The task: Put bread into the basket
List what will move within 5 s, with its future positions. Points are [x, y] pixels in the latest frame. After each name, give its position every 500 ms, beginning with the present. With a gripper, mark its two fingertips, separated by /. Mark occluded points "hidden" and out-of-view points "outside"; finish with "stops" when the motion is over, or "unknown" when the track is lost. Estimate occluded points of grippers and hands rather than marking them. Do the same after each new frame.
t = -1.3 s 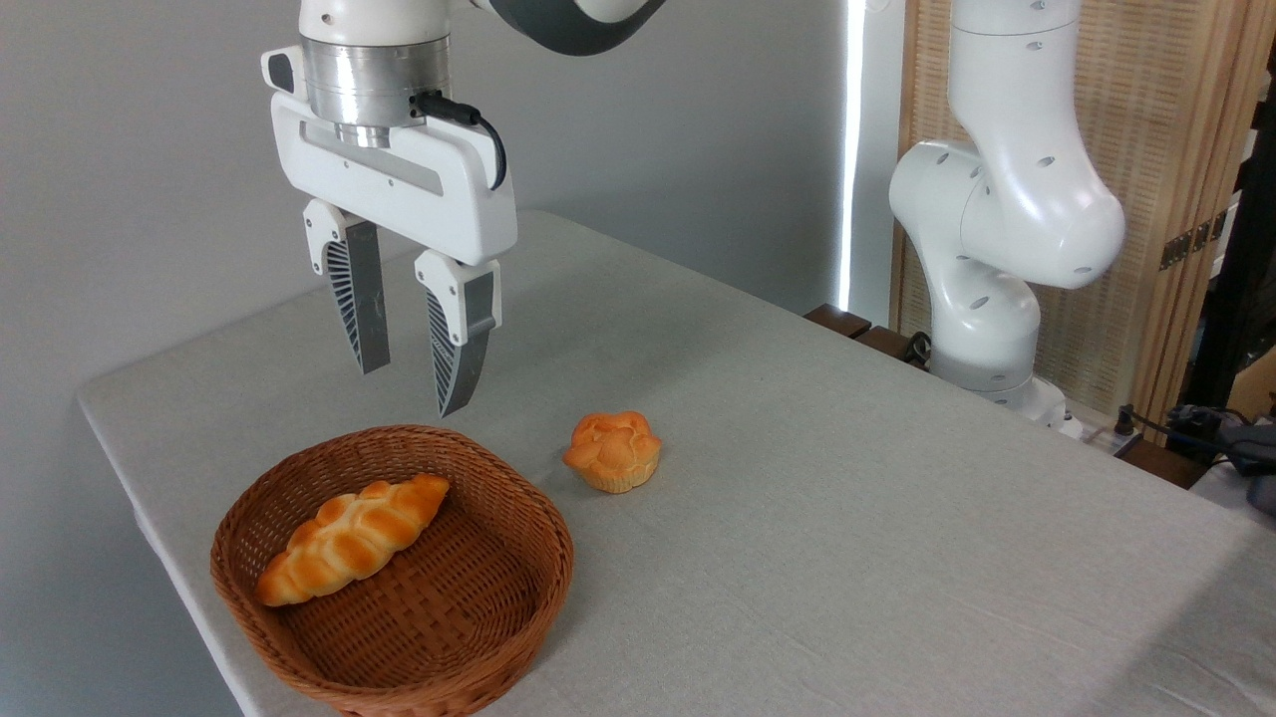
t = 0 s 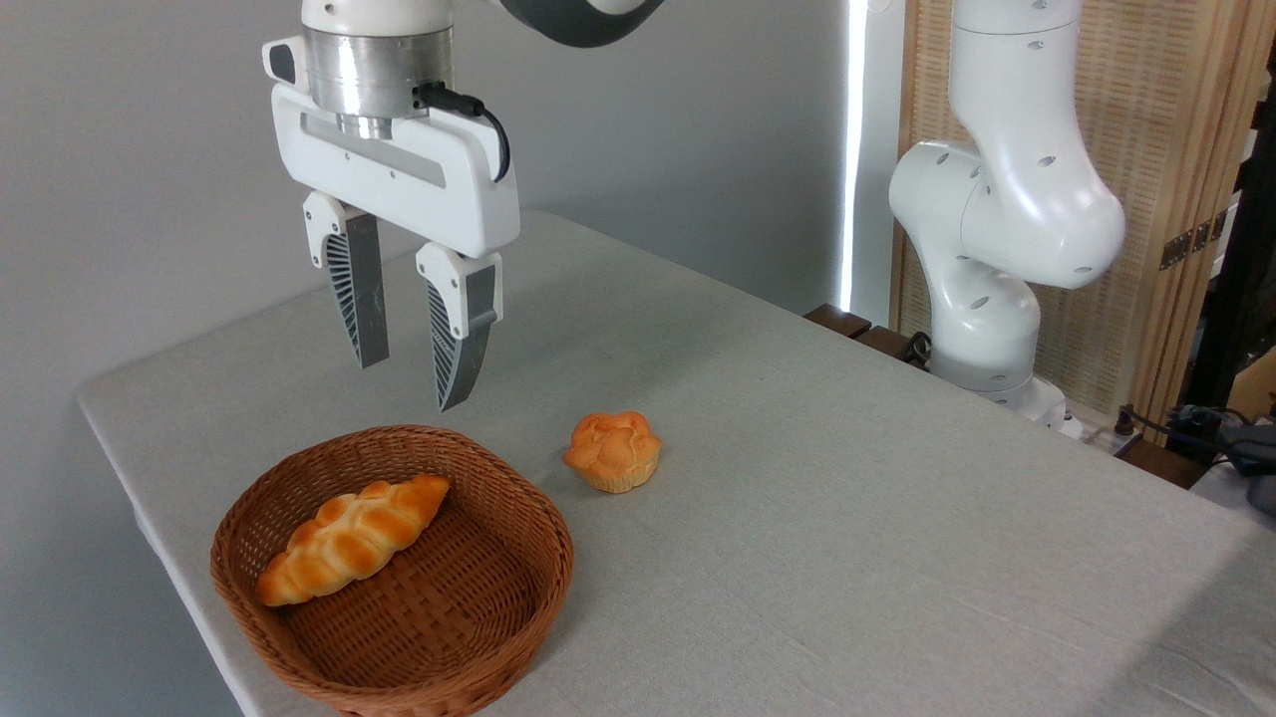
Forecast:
round orange muffin bread: [614, 452] [614, 452] [614, 452] [614, 452] [619, 451] [622, 450] [621, 450] [620, 451] [609, 439] [561, 398] [458, 422]
robot gripper: [373, 364]/[451, 406] [443, 384]/[510, 421] [514, 404]/[570, 436] [584, 424]/[630, 450] [594, 432]/[639, 459] [603, 439]/[646, 466] [606, 441]/[644, 465] [610, 443]/[640, 462] [601, 430]/[625, 444] [553, 389]/[579, 403] [449, 414]/[480, 431]

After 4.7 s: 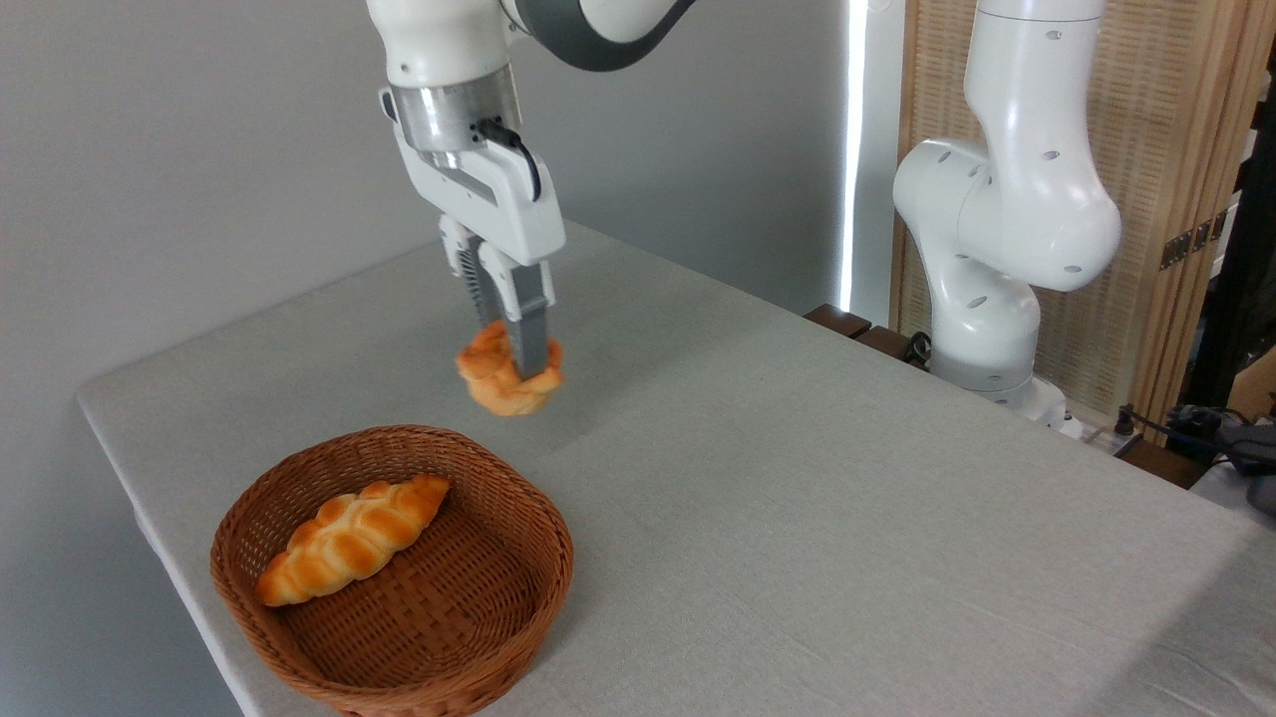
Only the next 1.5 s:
round orange muffin bread: [510, 370] [423, 456] [349, 584] [369, 579]
robot gripper: [502, 363]/[530, 376] [413, 448]/[447, 468] [379, 452]/[437, 502] [389, 376]/[457, 422]

